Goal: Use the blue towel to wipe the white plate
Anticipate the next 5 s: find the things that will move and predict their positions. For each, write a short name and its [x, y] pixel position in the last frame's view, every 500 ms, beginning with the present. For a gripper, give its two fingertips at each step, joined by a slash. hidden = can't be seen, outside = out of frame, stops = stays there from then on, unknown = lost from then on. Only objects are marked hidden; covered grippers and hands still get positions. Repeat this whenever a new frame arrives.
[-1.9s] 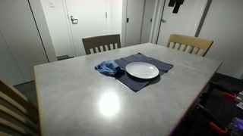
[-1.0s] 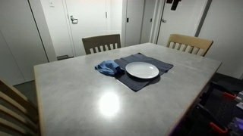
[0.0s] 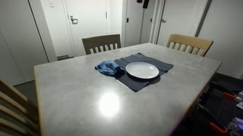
gripper: [144, 8]/[140, 3] [131, 14]/[126, 10] [130, 14]/[125, 10] [121, 21]/[115, 20] [115, 31]/[109, 31] [113, 35]/[107, 34] [112, 42]/[104, 41] [113, 52]/[103, 51] [118, 58]/[107, 59] [119, 63]/[107, 65] [117, 65]/[106, 67]

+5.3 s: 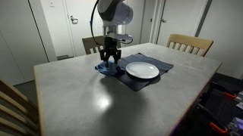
blue towel: [109, 68] [109, 69] [107, 68] [106, 63] [110, 61] [122, 64] [129, 67] [130, 69] [132, 70] [134, 72] [139, 75]
gripper: [116, 67]/[107, 68] [114, 70]/[110, 70] [112, 68]/[111, 68] [110, 61]/[110, 61] [116, 60]/[115, 60] [127, 62]/[127, 62] [135, 66]/[134, 66] [137, 68]/[136, 68] [139, 71]/[138, 71] [140, 72]/[139, 72] [146, 76]/[145, 76]

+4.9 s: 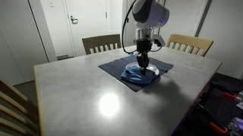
blue towel: [138, 75] [143, 74] [146, 74] [144, 70] [138, 67] [139, 69] [147, 74] [151, 77] [148, 74] [145, 71] [141, 67]
gripper: [144, 75]/[144, 75] [148, 76]/[147, 76] [150, 75]/[150, 75] [149, 71]/[148, 71] [143, 68]/[142, 68] [138, 68]/[137, 68] [148, 72]/[147, 72] [158, 76]/[157, 76] [152, 75]/[151, 75] [151, 73]/[150, 73] [148, 69]/[147, 69]

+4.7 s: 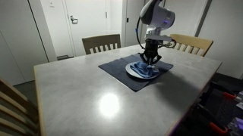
blue towel: [144, 70] [138, 65] [133, 66] [131, 67] [137, 71] [144, 73] [148, 73] [146, 70] [137, 66] [128, 63] [123, 57]
gripper: [150, 71]/[149, 71] [144, 66]/[143, 66] [135, 64]/[134, 64] [136, 68]/[135, 68] [142, 69]/[141, 69] [149, 73]/[148, 73] [153, 74]/[152, 74] [152, 71]/[151, 71] [142, 66]/[141, 66] [132, 67]/[131, 67] [128, 58]/[127, 58]

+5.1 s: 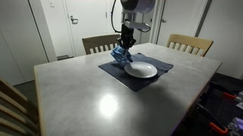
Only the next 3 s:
blue towel: [121, 56] [113, 52] [107, 56] [105, 61] [103, 66] stops
gripper: [126, 54]/[125, 54] [117, 50]/[116, 50] [112, 55]/[111, 55] [109, 62]/[109, 62] [110, 68]/[109, 68] [109, 65]/[105, 66] [110, 55]/[100, 56]

